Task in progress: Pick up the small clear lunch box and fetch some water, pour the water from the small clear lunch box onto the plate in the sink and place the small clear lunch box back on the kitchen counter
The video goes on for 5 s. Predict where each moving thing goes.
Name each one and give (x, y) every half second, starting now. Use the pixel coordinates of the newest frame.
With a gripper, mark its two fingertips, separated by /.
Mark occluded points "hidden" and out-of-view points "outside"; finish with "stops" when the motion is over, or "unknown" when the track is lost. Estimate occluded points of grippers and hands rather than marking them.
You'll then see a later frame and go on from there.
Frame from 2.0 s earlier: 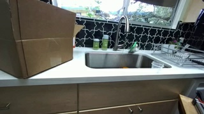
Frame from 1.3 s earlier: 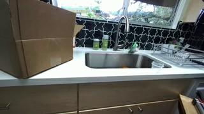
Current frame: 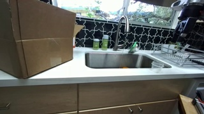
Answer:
small clear plastic lunch box: (157, 67) (157, 67) (157, 67) (157, 67) (157, 67) (157, 67) (157, 67) (159, 59) (161, 56) (150, 52) (136, 52)
gripper: (172, 43)/(178, 43) (168, 51)/(172, 54) (163, 55)/(164, 59) (161, 59)/(161, 62) (159, 61)/(159, 64) (158, 64)/(158, 66) (157, 64)/(157, 65) (158, 57)/(158, 58) (161, 53)/(161, 53) (152, 50)/(151, 50) (139, 51)/(138, 52)

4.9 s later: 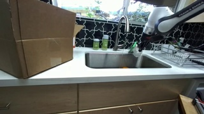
small clear plastic lunch box: (137, 52) (130, 52) (128, 52) (127, 51) (126, 51) (126, 51) (126, 51) (126, 51) (126, 52) (130, 54) (140, 56)
gripper: (140, 51)/(140, 51) (133, 51)/(132, 51) (131, 51)/(130, 51) (131, 50)/(130, 50) (130, 50)/(130, 50) (130, 50)/(129, 50) (130, 50)/(129, 50) (129, 51)/(128, 51) (129, 51)/(128, 51) (133, 53)/(133, 53) (143, 54)/(142, 54)

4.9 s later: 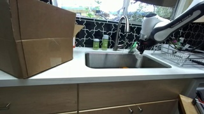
small clear plastic lunch box: (139, 55) (143, 56) (145, 55) (143, 50) (144, 49) (144, 50) (144, 49) hidden hidden (148, 47) (147, 48)
gripper: (142, 53)/(141, 54) (147, 54)/(147, 55) (147, 53)/(146, 53) (144, 47)/(144, 48) (144, 47)/(144, 48) (145, 47)/(145, 48) (144, 43)/(144, 44) (144, 39)/(144, 40) (146, 41)/(146, 42) (148, 43)/(148, 44) (150, 44)/(149, 45)

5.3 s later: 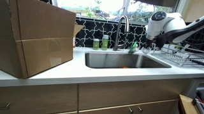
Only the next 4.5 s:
small clear plastic lunch box: (146, 50) (146, 53) (151, 58) (156, 62) (155, 64) (155, 66) stops
gripper: (148, 47)/(147, 48) (148, 49)/(147, 50) (150, 55)/(150, 56) (156, 59)/(156, 60) (154, 61)/(154, 61) (154, 64)/(154, 64) (152, 63)/(152, 64) (152, 55)/(151, 58) (152, 44)/(147, 46) (156, 40)/(147, 43)

